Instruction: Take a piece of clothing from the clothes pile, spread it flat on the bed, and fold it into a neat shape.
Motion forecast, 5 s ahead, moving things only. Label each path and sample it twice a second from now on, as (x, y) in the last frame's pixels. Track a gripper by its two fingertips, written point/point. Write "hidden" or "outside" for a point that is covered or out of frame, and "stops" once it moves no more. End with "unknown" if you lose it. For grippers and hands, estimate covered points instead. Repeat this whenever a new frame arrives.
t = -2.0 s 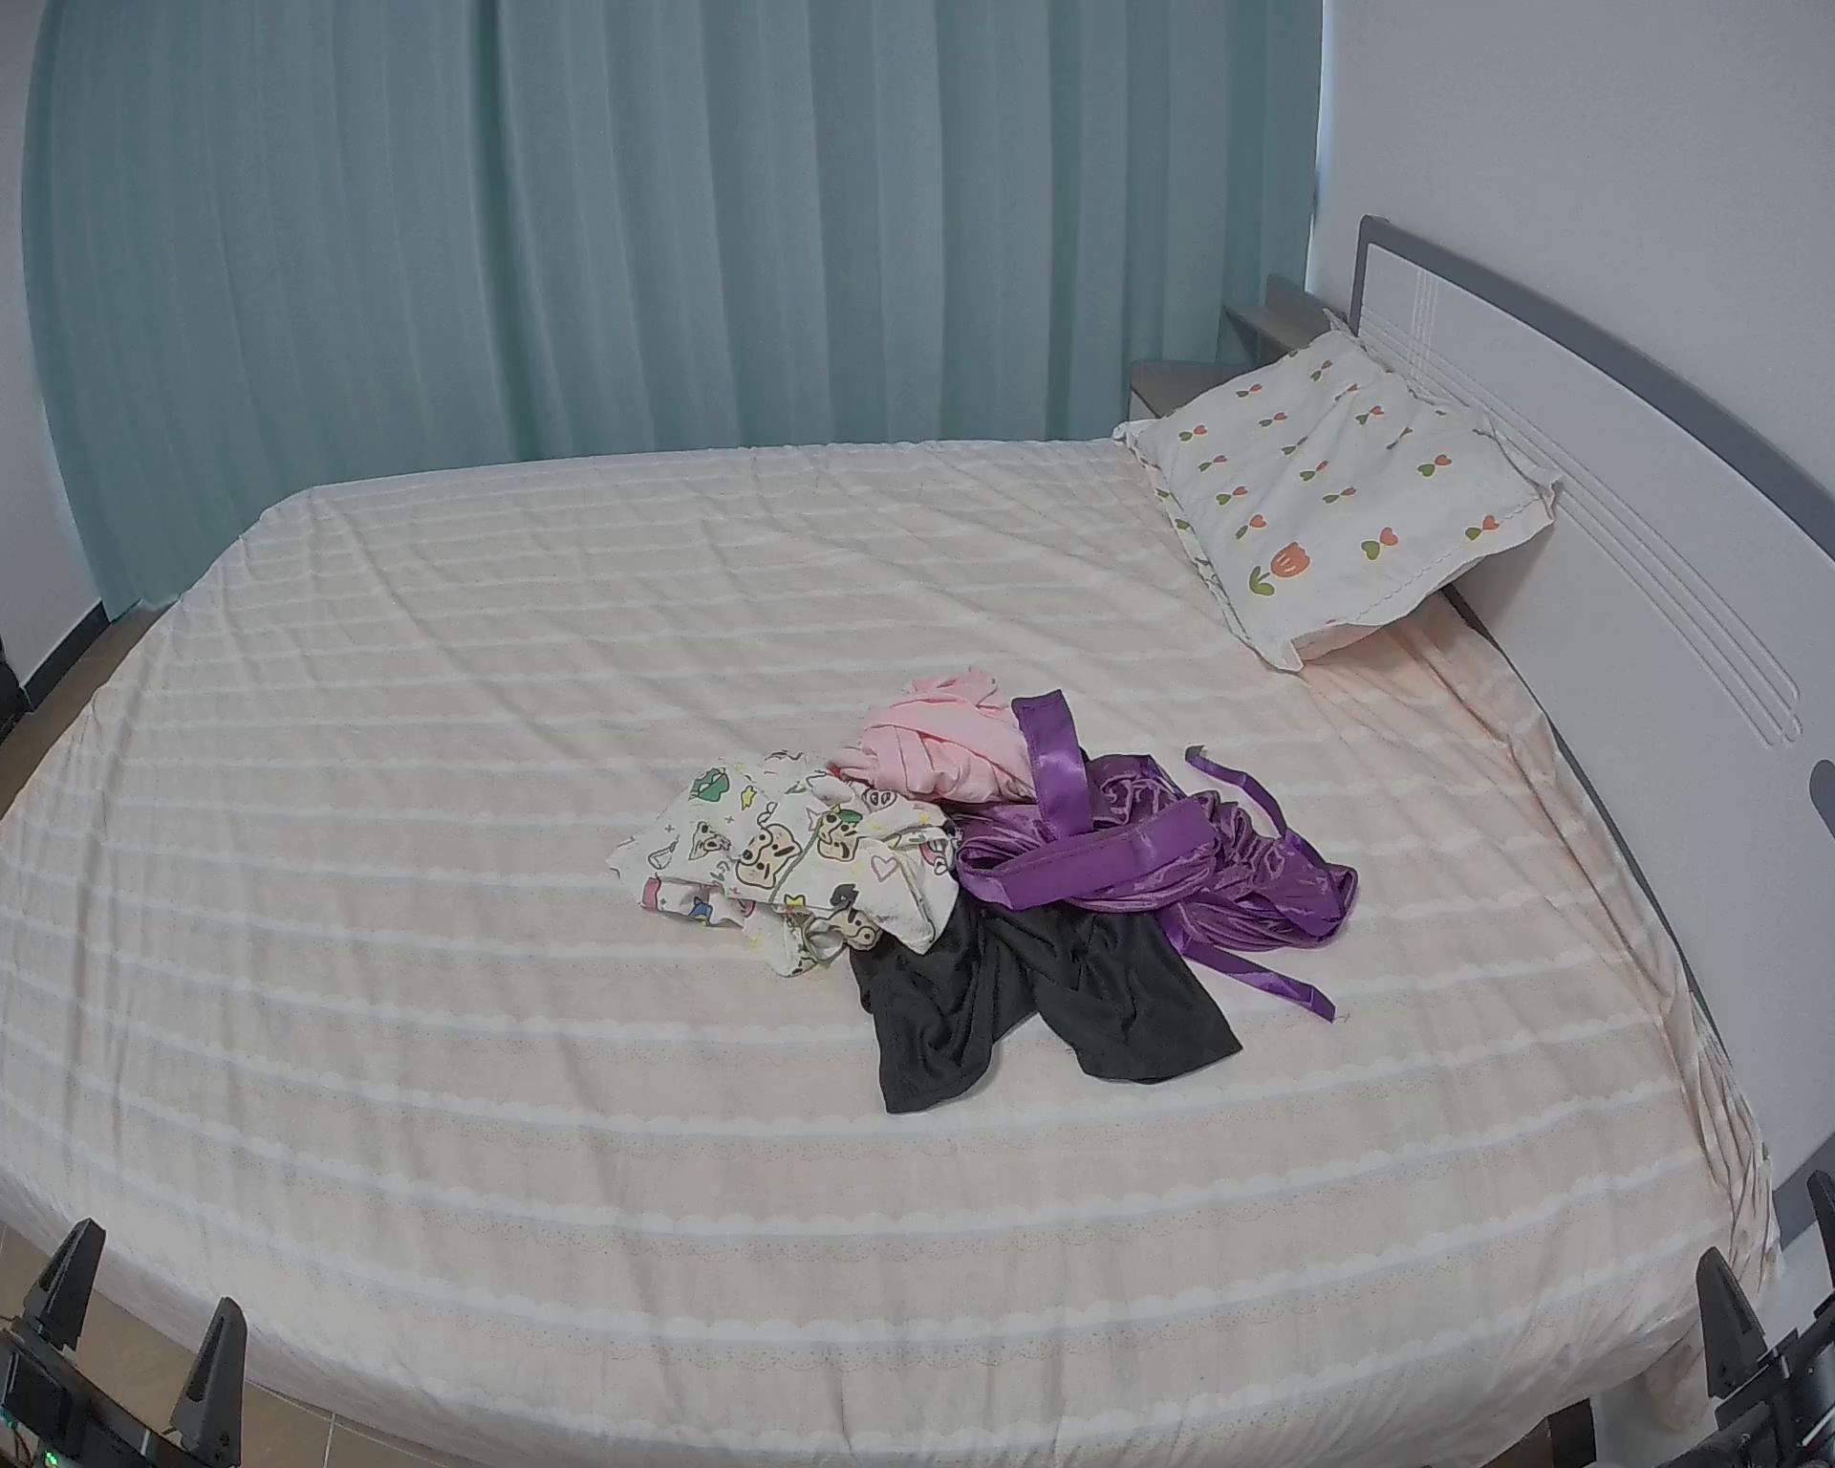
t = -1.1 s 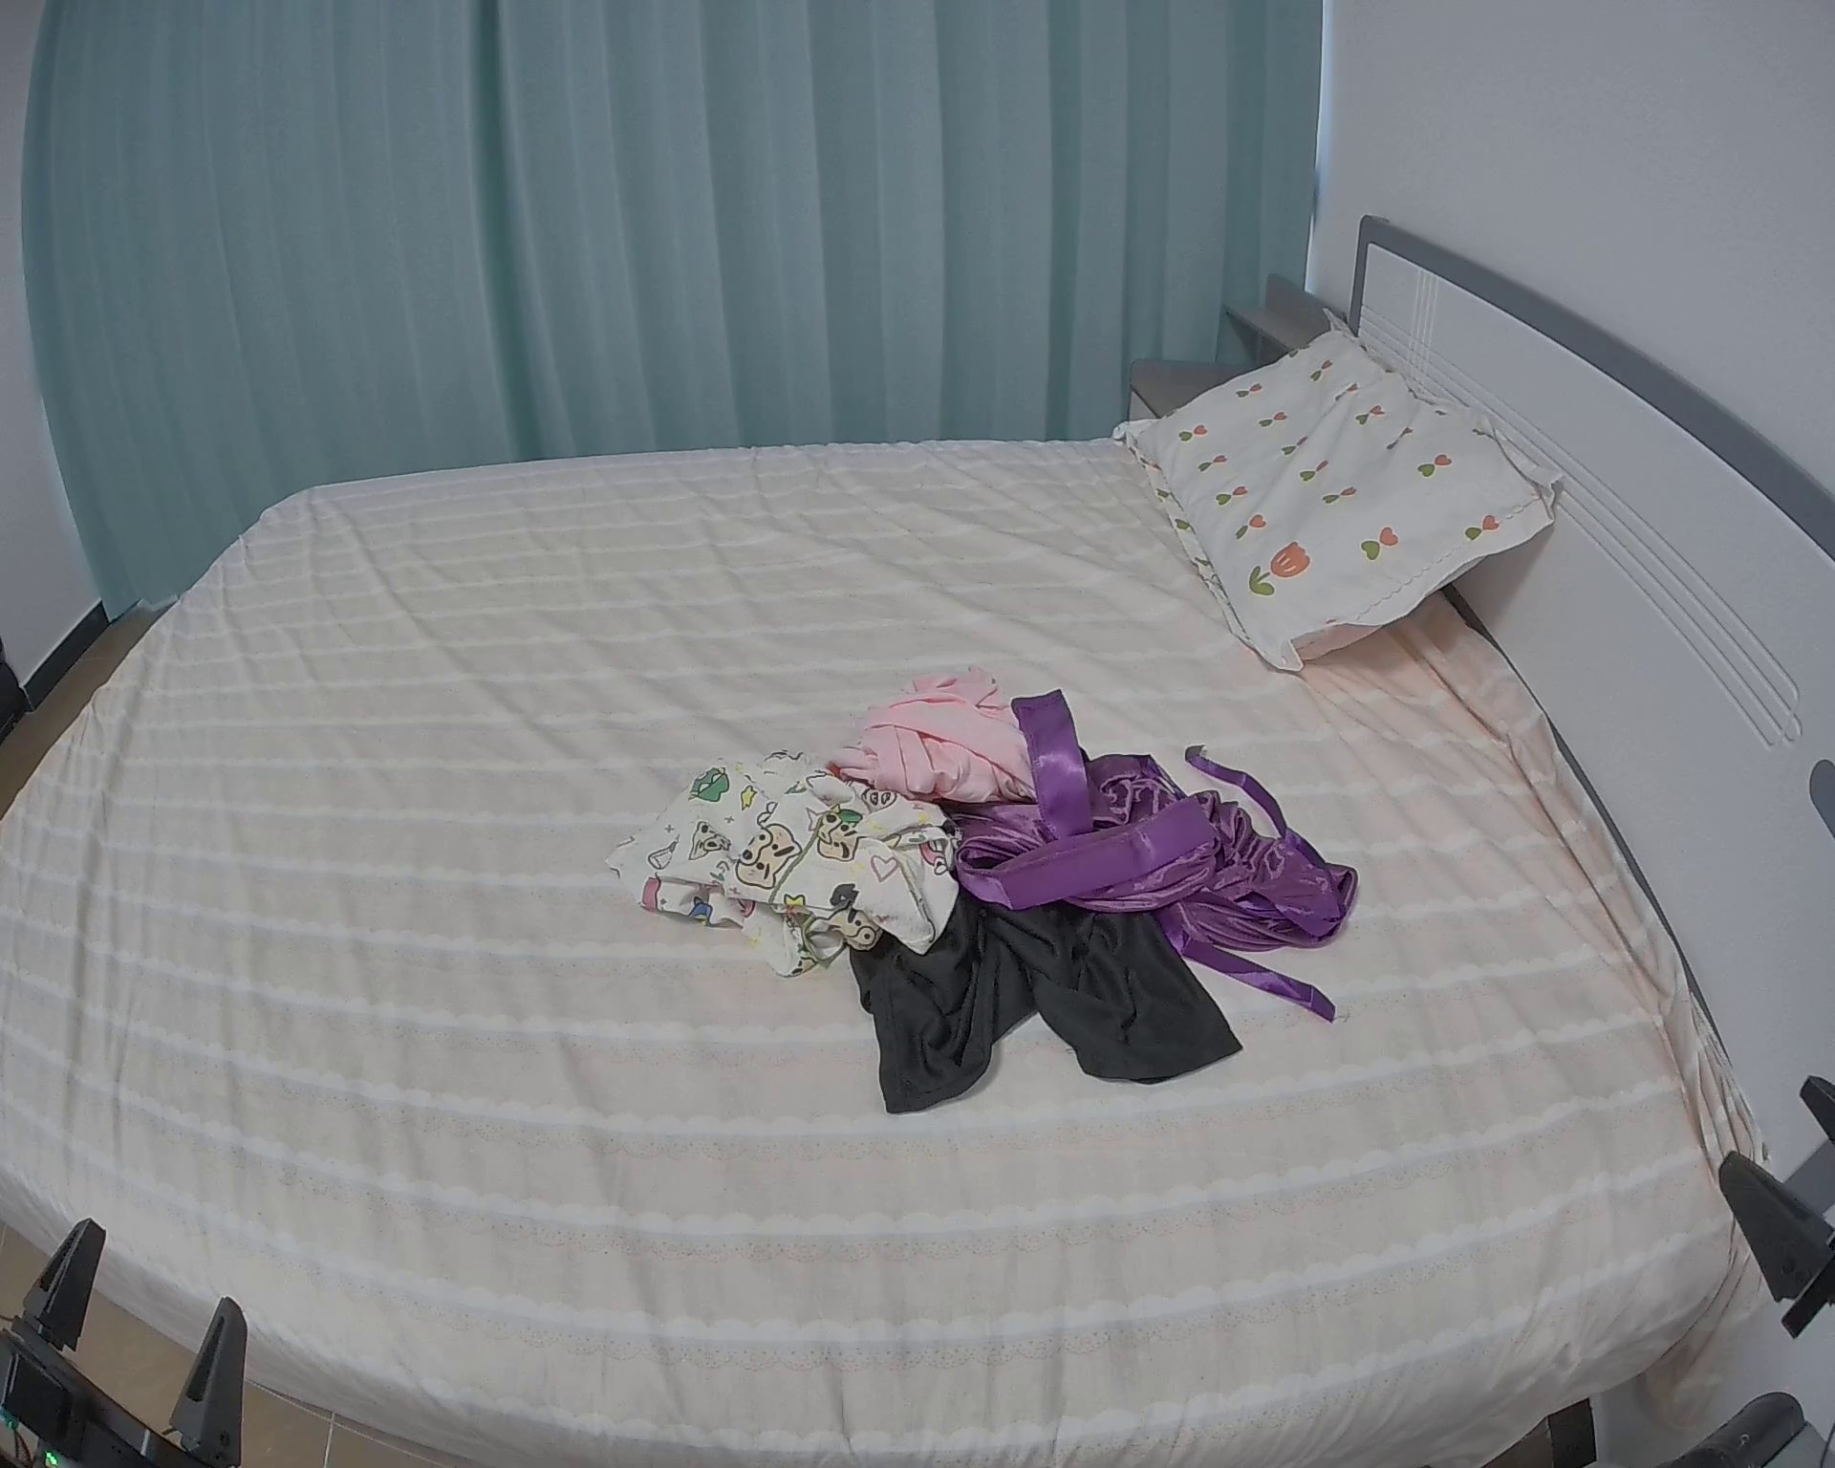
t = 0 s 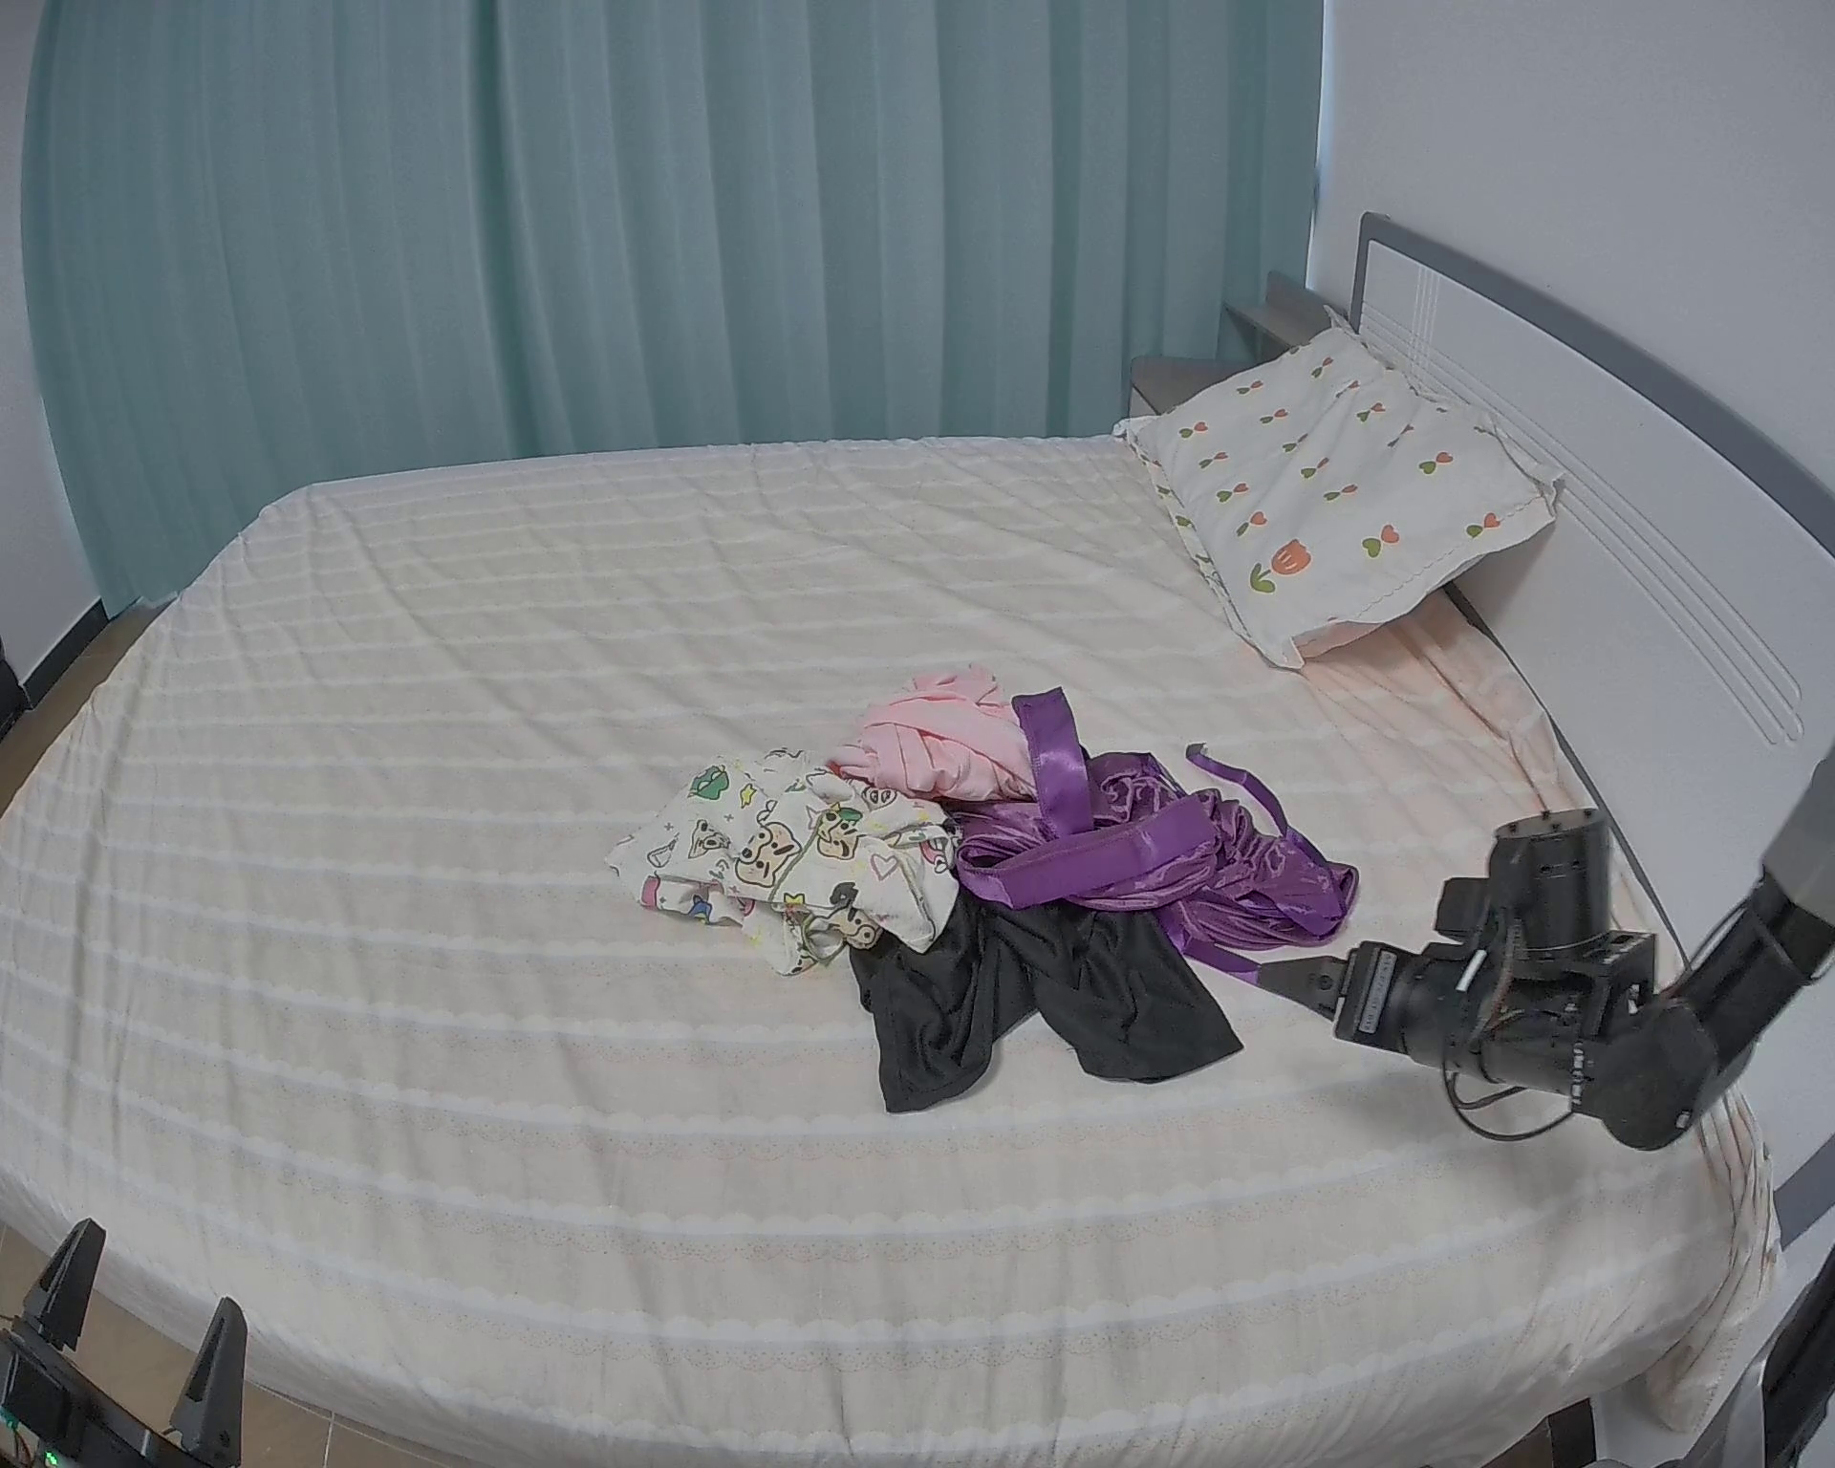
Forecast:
robot's left gripper: (96, 1226)/(228, 1301) (96, 1226)/(228, 1301) (96, 1226)/(228, 1301) (96, 1226)/(228, 1301) (96, 1225)/(228, 1301) (96, 1224)/(231, 1304) outside/(32, 1157) (27, 1105)/(127, 1187) (63, 1137)/(169, 1227) (98, 1132)/(206, 1229) (289, 1097)/(403, 1171)
robot's right gripper: (1267, 974)/(1370, 1004) (1158, 976)/(1264, 1006) (1118, 983)/(1222, 1011) (1107, 1001)/(1152, 1007) (1131, 1032)/(1137, 1034) (1179, 1013)/(1183, 1016) (1157, 973)/(1239, 1017) (1115, 1000)/(1216, 1011) (1072, 1027)/(1156, 1019) (1125, 1001)/(1133, 1003) (1156, 1012)/(1163, 1016)

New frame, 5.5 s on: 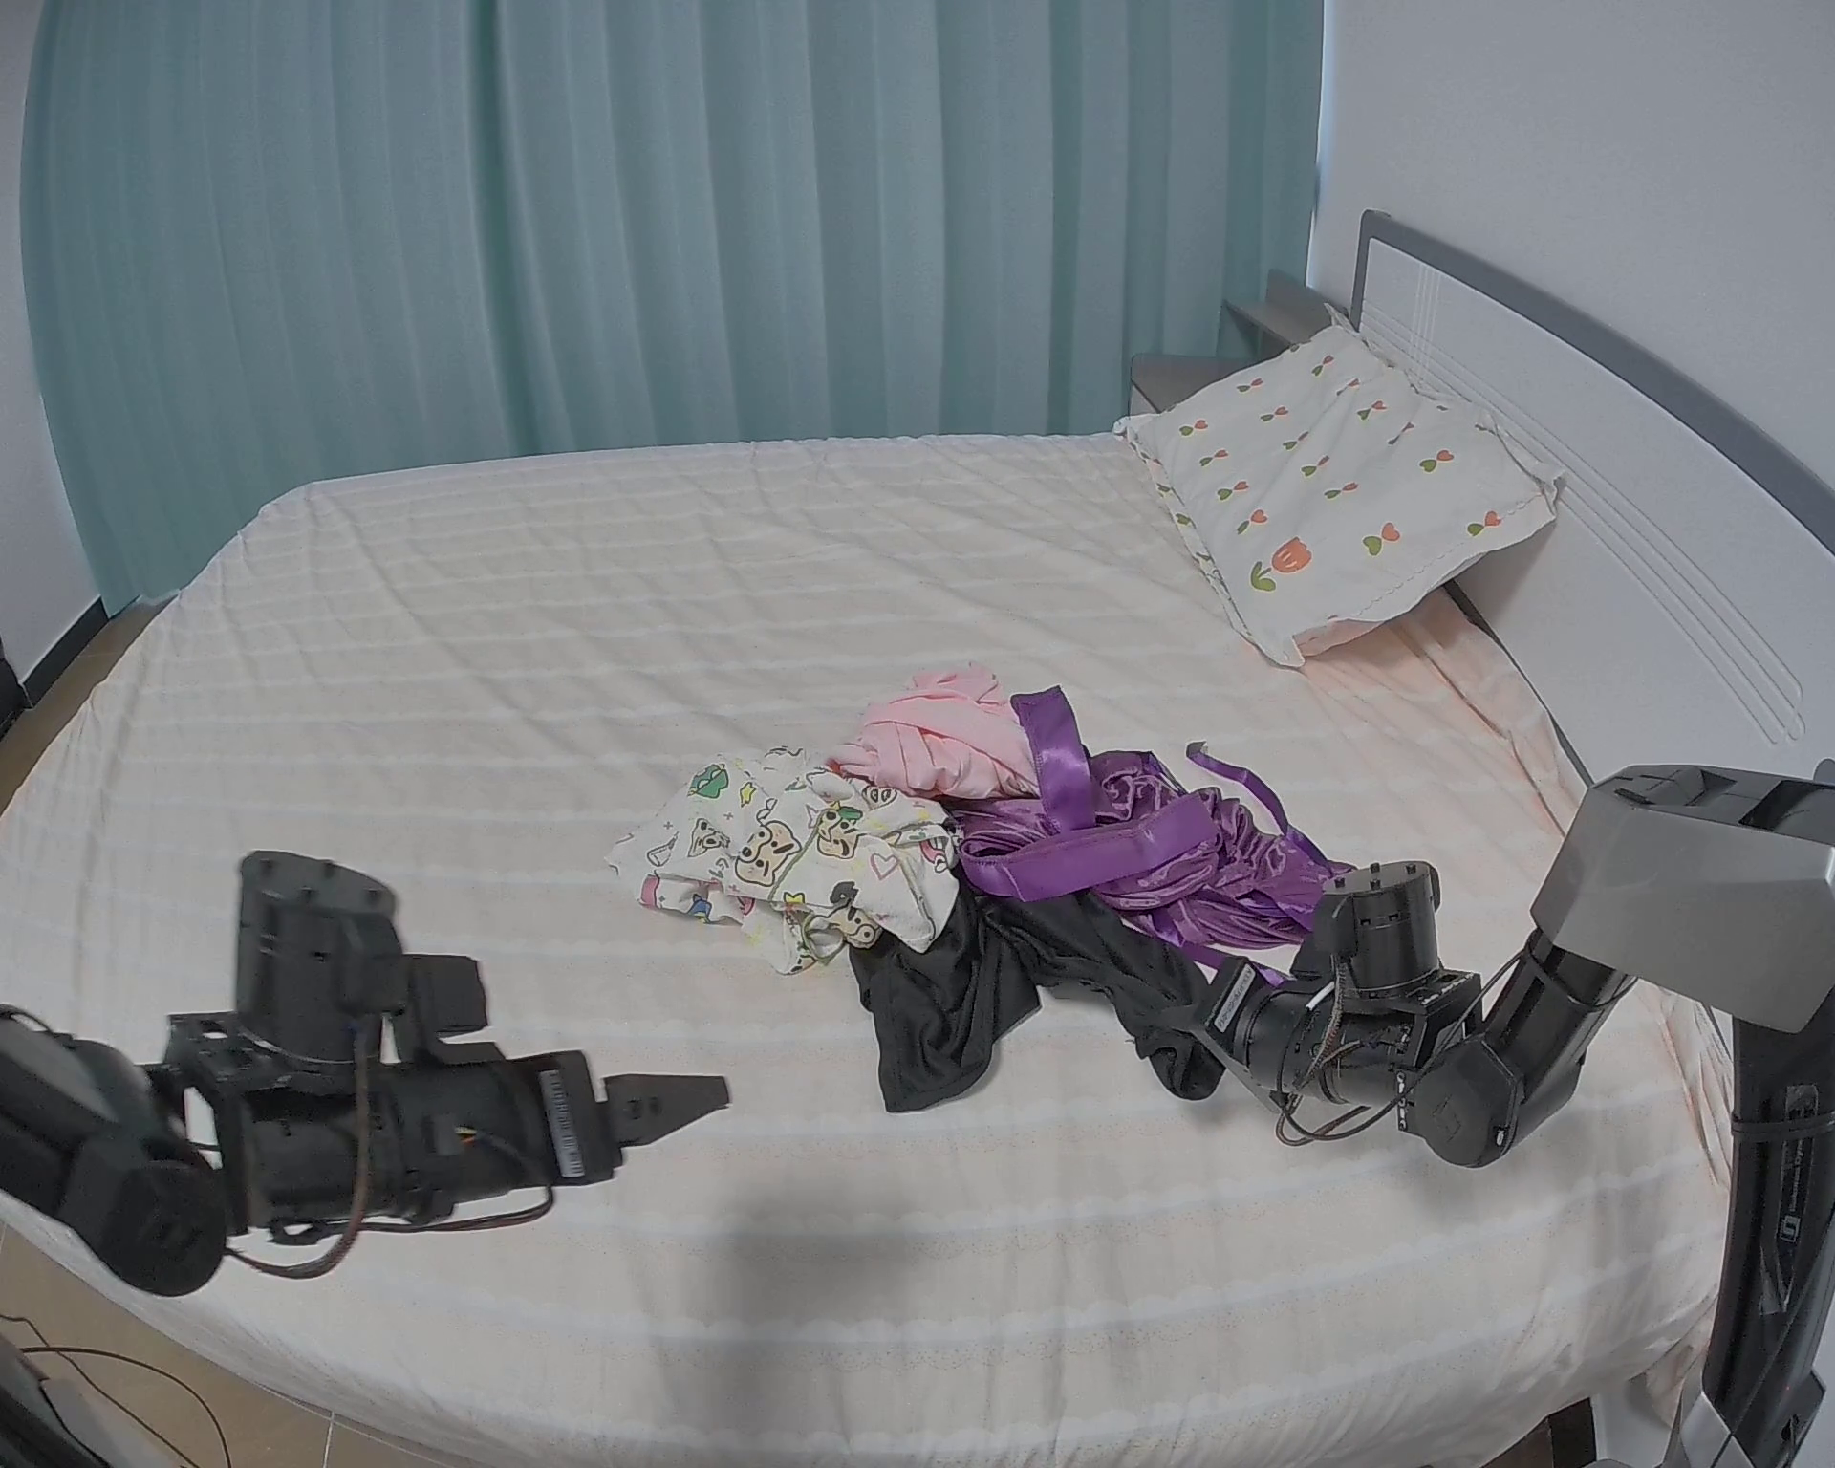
black T-shirt: (1032, 978) (1035, 978) (1035, 978) (1035, 978) (1035, 978) (1033, 957) (1015, 904) (986, 917) (969, 923) (969, 923) (969, 939)
robot's left gripper: (577, 1105)/(715, 1089) (769, 1089)/(907, 1044) (835, 1058)/(962, 1014) (863, 1045)/(982, 1002) (921, 1051)/(929, 1048) (884, 986)/(891, 982) (722, 717)/(728, 708) (600, 749)/(604, 739) (605, 772)/(609, 762) stops
robot's right gripper: (1164, 1018)/(1171, 1024) (1165, 1013)/(1171, 1019) (1160, 1017)/(1166, 1023) (1156, 1017)/(1162, 1024) (1156, 1021)/(1162, 1027) (1142, 971)/(1148, 976) (1261, 728)/(1264, 735) (1249, 743)/(1252, 749) (1230, 787)/(1233, 793) (1228, 790)/(1231, 796) (1218, 798)/(1221, 804)

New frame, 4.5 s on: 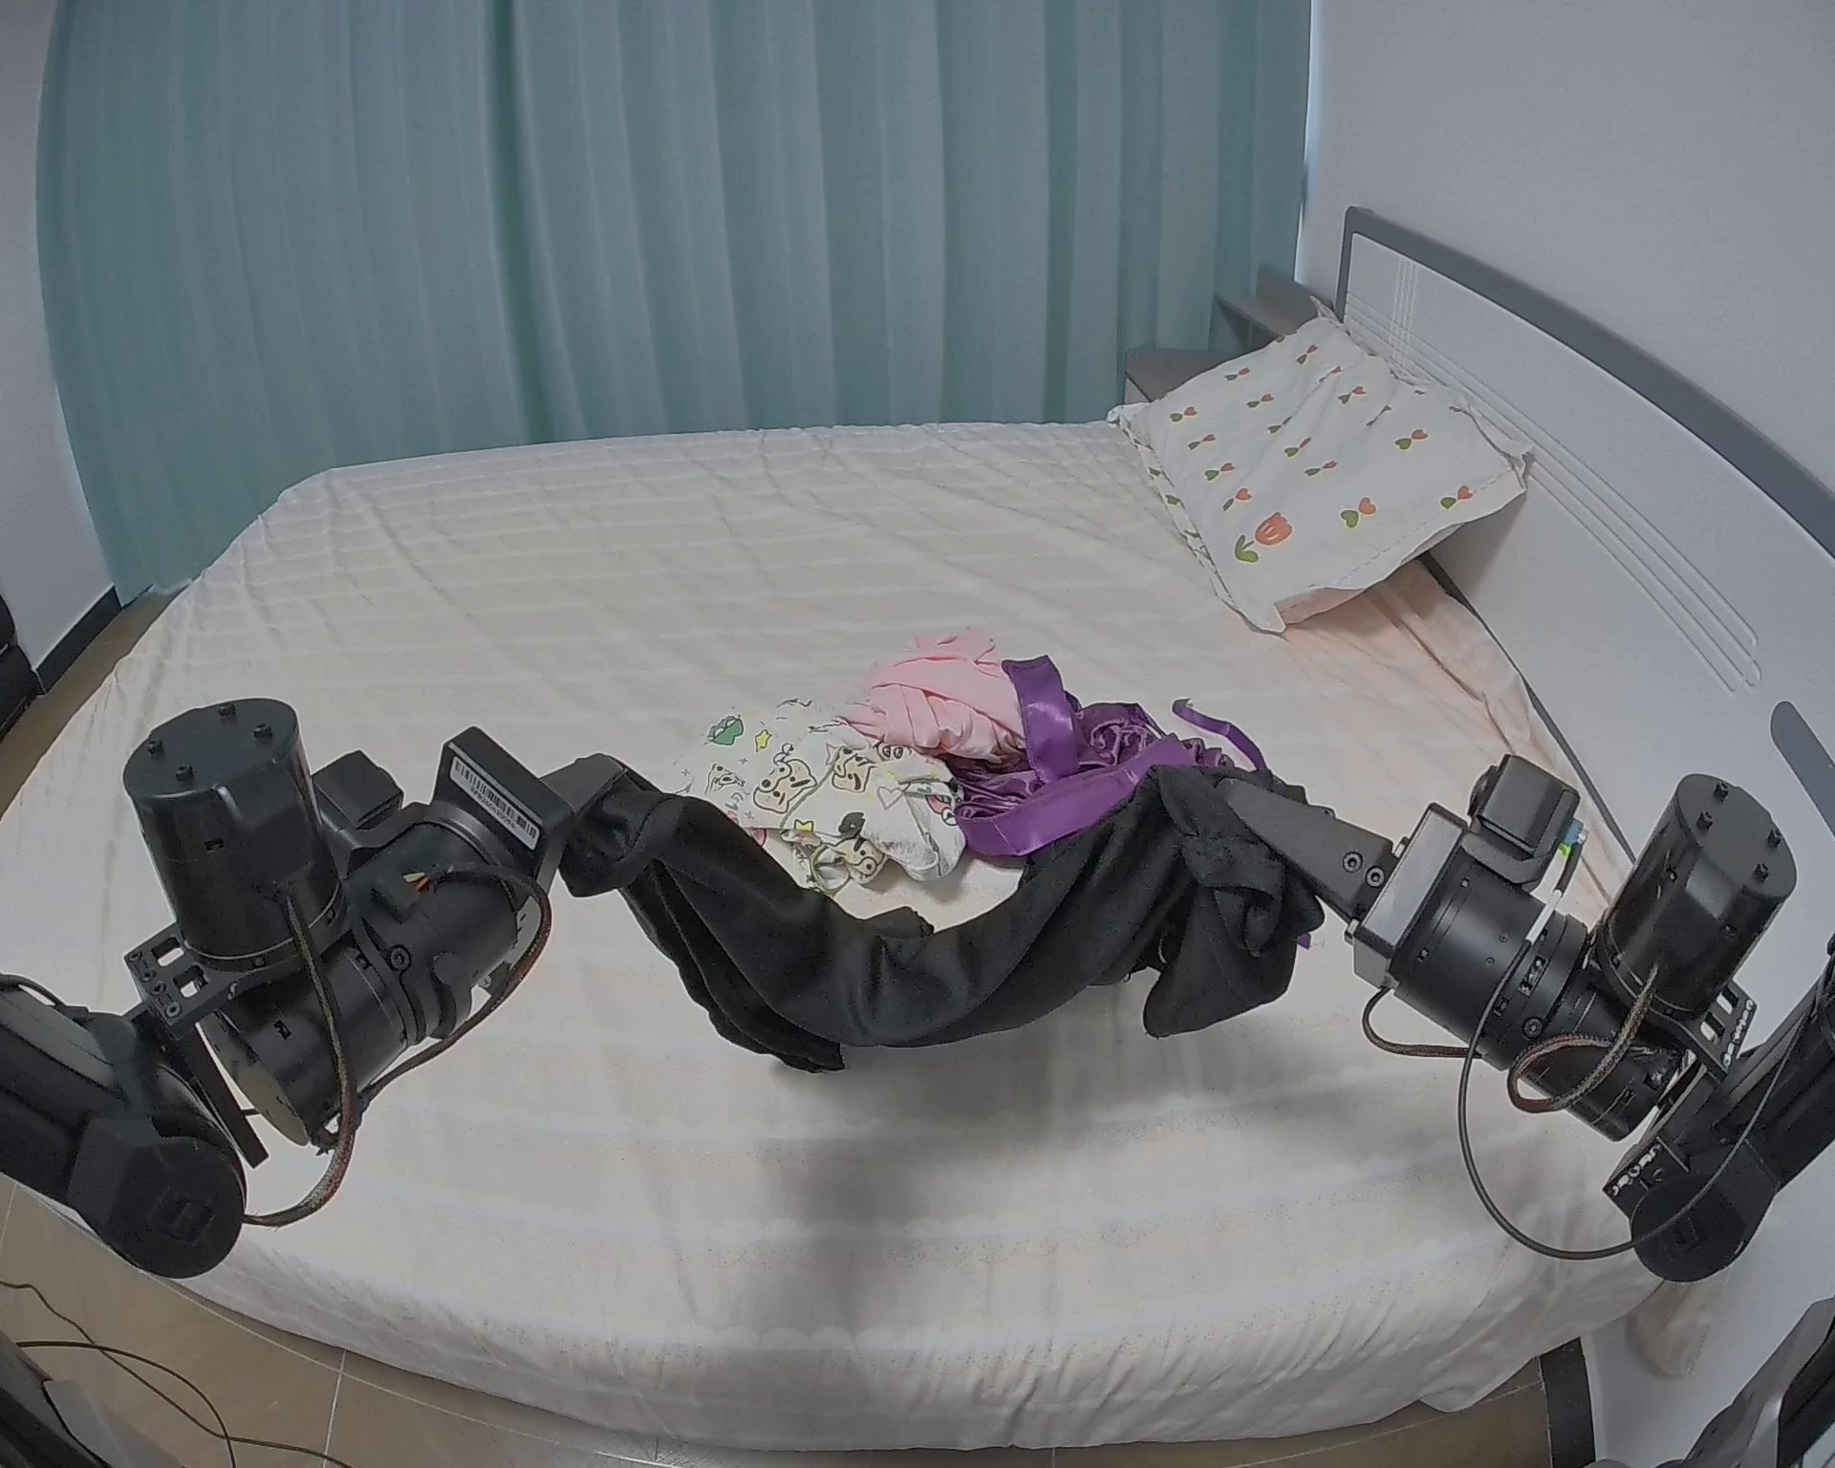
black T-shirt: (969, 923) (969, 939) (969, 954) (969, 969) (973, 983) (975, 993) (977, 1004) (987, 996) (1004, 955) (1090, 917) (1038, 849)
robot's left gripper: (605, 778)/(609, 769) (594, 773)/(597, 763) (582, 765)/(585, 755) (578, 764)/(581, 755) (565, 756)/(569, 746) (565, 767)/(568, 758) (564, 774)/(568, 764) (575, 782)/(579, 772) (571, 752)/(574, 741) (518, 609)/(521, 596) (532, 619)/(536, 608)
robot's right gripper: (1228, 790)/(1231, 796) (1218, 798)/(1221, 804) (1211, 808)/(1214, 814) (1212, 810)/(1215, 815) (1213, 807)/(1216, 813) (1201, 825)/(1204, 831) (1208, 823)/(1212, 828) (1216, 865)/(1221, 868) (1381, 792)/(1377, 793) (1562, 345)/(1554, 359) (1352, 289)/(1353, 301)

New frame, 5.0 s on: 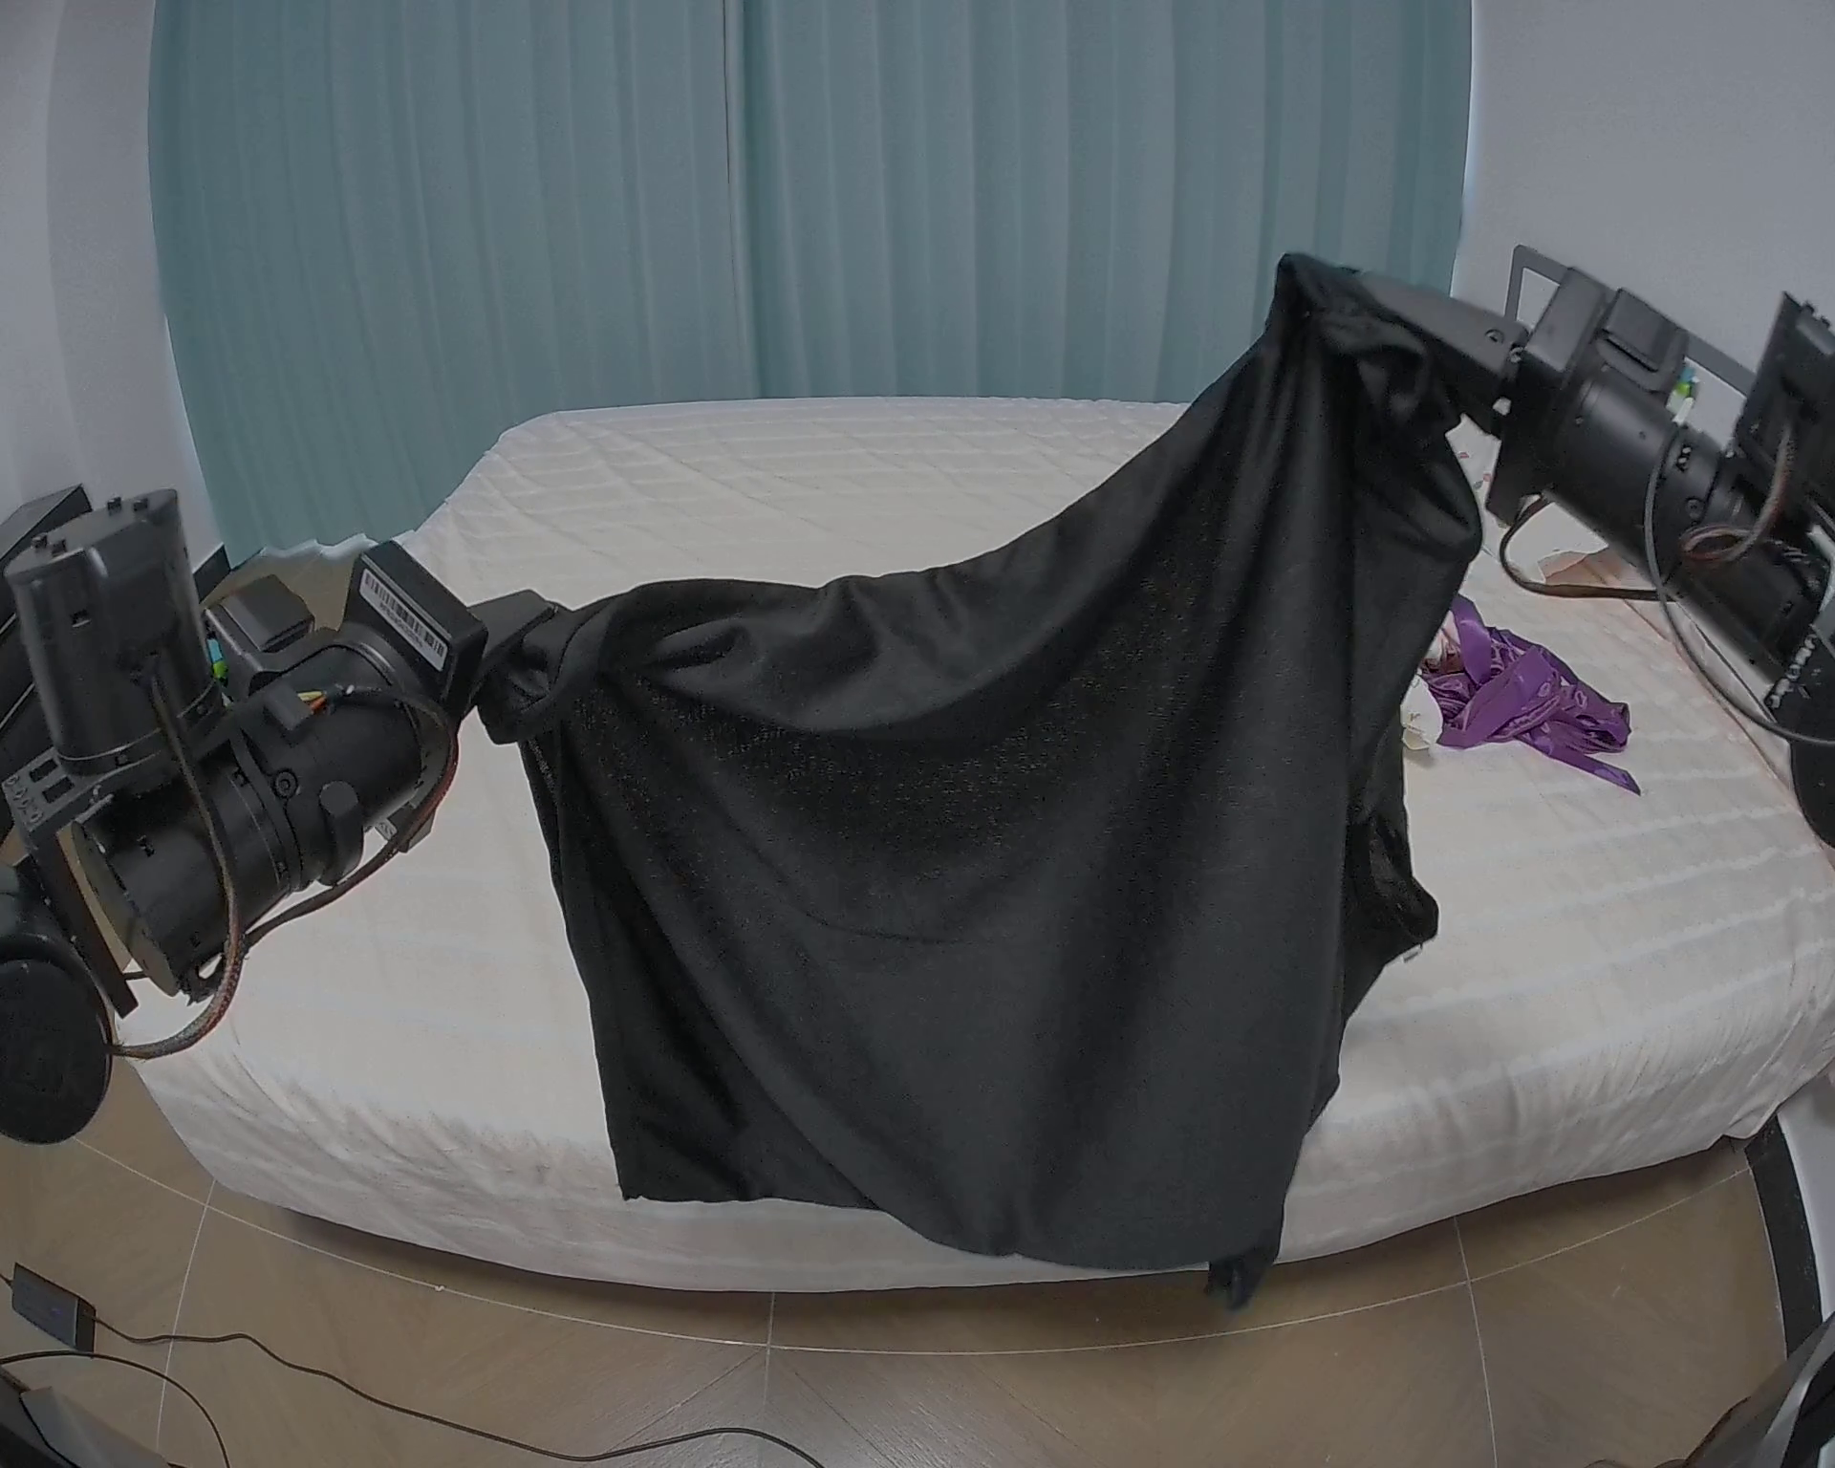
black T-shirt: (1038, 849) (1023, 929) (1007, 1009) (992, 1090) (992, 1120) (992, 1133) (992, 1133) (999, 1127) (1012, 1115) (1021, 1107) (1020, 1090)
robot's left gripper: (532, 619)/(536, 608) (573, 708)/(578, 699) (639, 752)/(644, 745) (655, 843)/(703, 784) (624, 903)/(699, 812) (568, 885)/(637, 790) (579, 962)/(636, 851) (594, 953)/(640, 836) (598, 959)/(642, 846) (588, 968)/(631, 858) (581, 999)/(626, 888)
robot's right gripper: (1352, 289)/(1353, 301) (1260, 483)/(1265, 492) (1244, 536)/(1249, 544) (1199, 637)/(1216, 657) (1189, 717)/(1264, 789) (1212, 860)/(1296, 917) (1218, 964)/(1288, 991) (1287, 977)/(1291, 980) (1367, 921)/(1371, 924) (1391, 903)/(1425, 938) (1412, 870)/(1471, 936)

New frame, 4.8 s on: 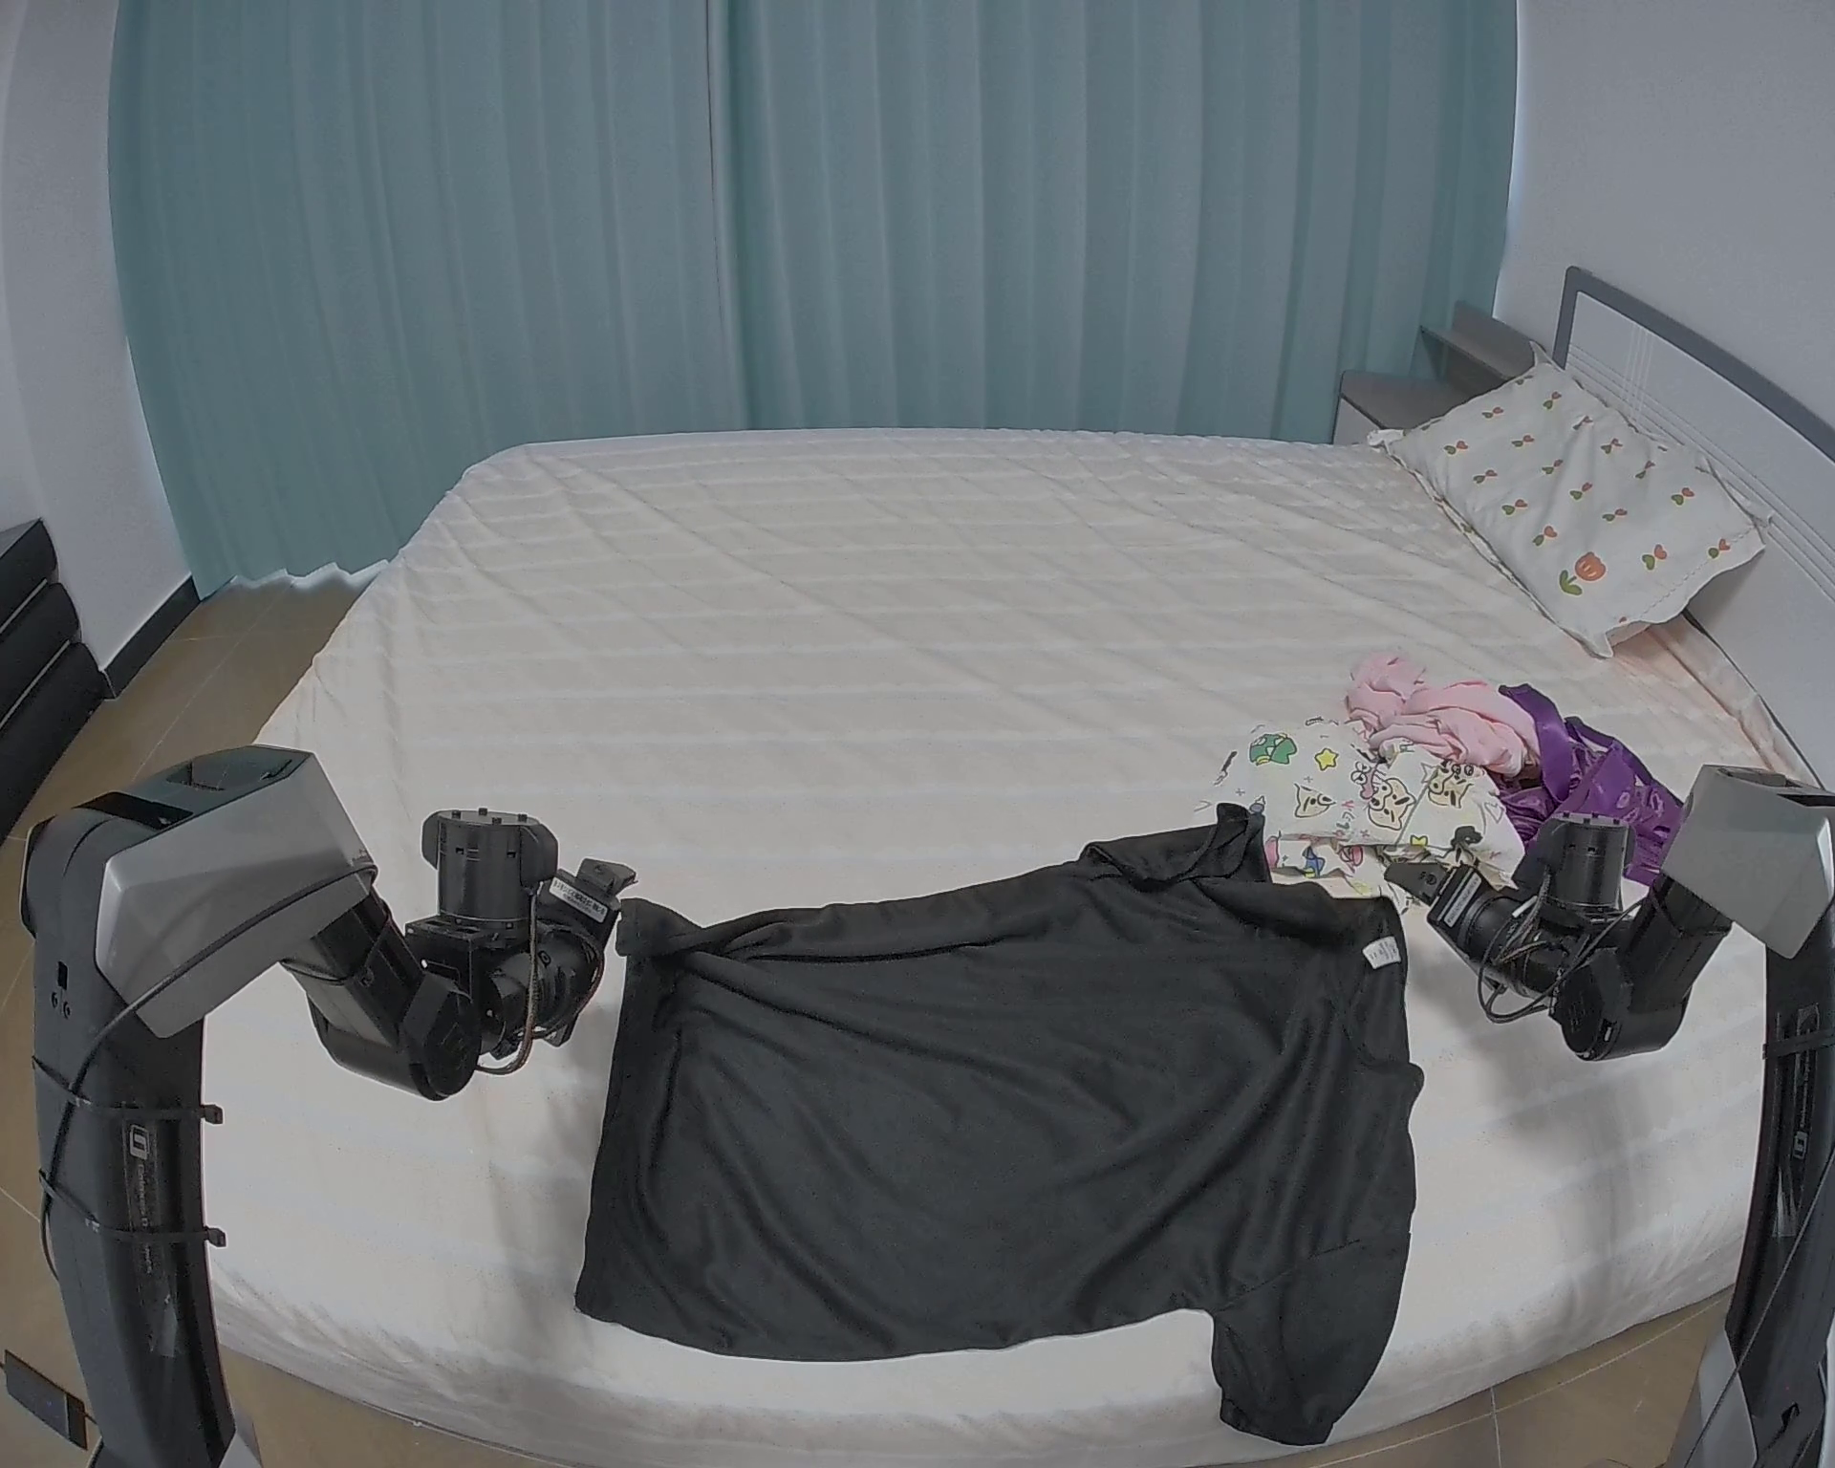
black T-shirt: (1021, 1107) (1018, 1065) (1014, 1027) (1012, 1006) (1012, 1006) (1010, 1006) (1015, 1020) (1015, 1035) (1011, 1044) (1010, 1057) (1012, 1124)
robot's left gripper: (584, 988)/(629, 878) (580, 1011)/(628, 897) (600, 1146)/(675, 1047) (599, 1199)/(702, 1132) (612, 1183)/(667, 1156) (608, 1182)/(616, 1178) (594, 1193)/(602, 1189) (584, 1226)/(593, 1223) (553, 1229)/(661, 1171) (555, 1135)/(634, 1043) (551, 1118)/(628, 1024)
robot's right gripper: (1396, 872)/(1454, 934) (1409, 923)/(1470, 990) (1376, 1030)/(1443, 1090) (1350, 1078)/(1421, 1130) (1317, 1119)/(1397, 1159) (1282, 1150)/(1356, 1170) (1374, 1169)/(1379, 1170) (1410, 1164)/(1416, 1164) (1353, 1152)/(1435, 1162) (1341, 1062)/(1404, 1107) (1335, 1046)/(1394, 1101)

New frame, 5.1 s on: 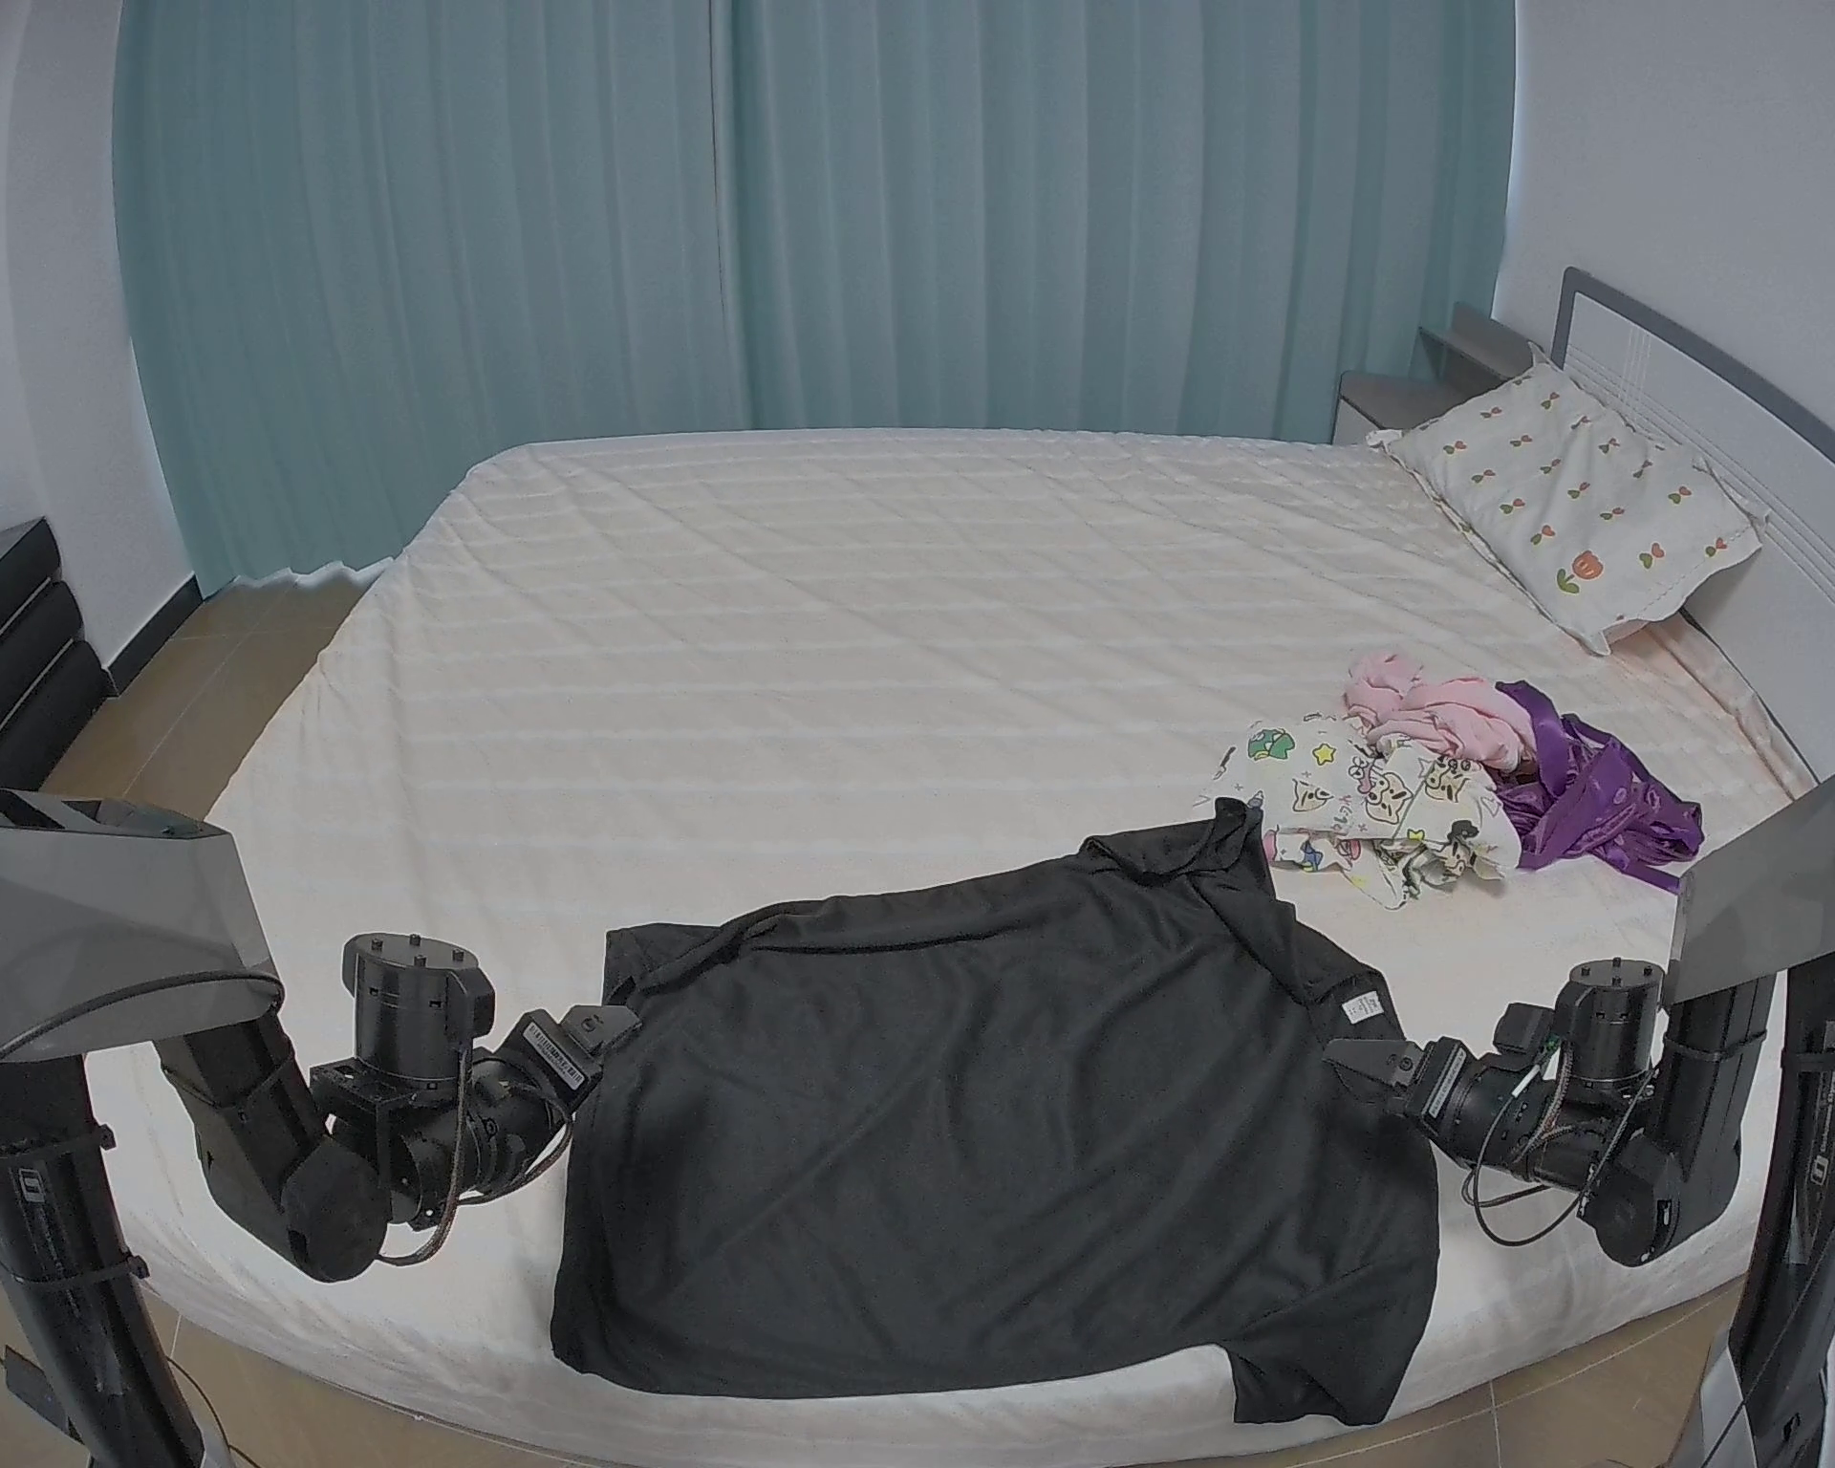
black T-shirt: (1012, 1135) (1012, 1144) (1015, 1181) (1015, 1181) (1015, 1181) (1010, 1178) (1001, 1172) stops
robot's left gripper: (551, 1116)/(629, 1021) (562, 1109)/(633, 1011) (571, 1086)/(639, 985) (597, 1027)/(669, 931) (619, 1041)/(699, 955) (645, 960)/(649, 955) (591, 902)/(595, 897) (560, 945)/(627, 857) (550, 996)/(610, 895) (552, 1050)/(602, 939) (551, 1058)/(602, 948)
robot's right gripper: (1333, 1047)/(1391, 1101) (1326, 1055)/(1386, 1108) (1324, 1057)/(1385, 1111) (1320, 1062)/(1381, 1115) (1319, 1065)/(1380, 1117) (1321, 1065)/(1382, 1117) (1320, 1061)/(1381, 1113) (1299, 983)/(1356, 1049) (1161, 860)/(1239, 936) (1093, 868)/(1175, 939) (1093, 807)/(1170, 879)

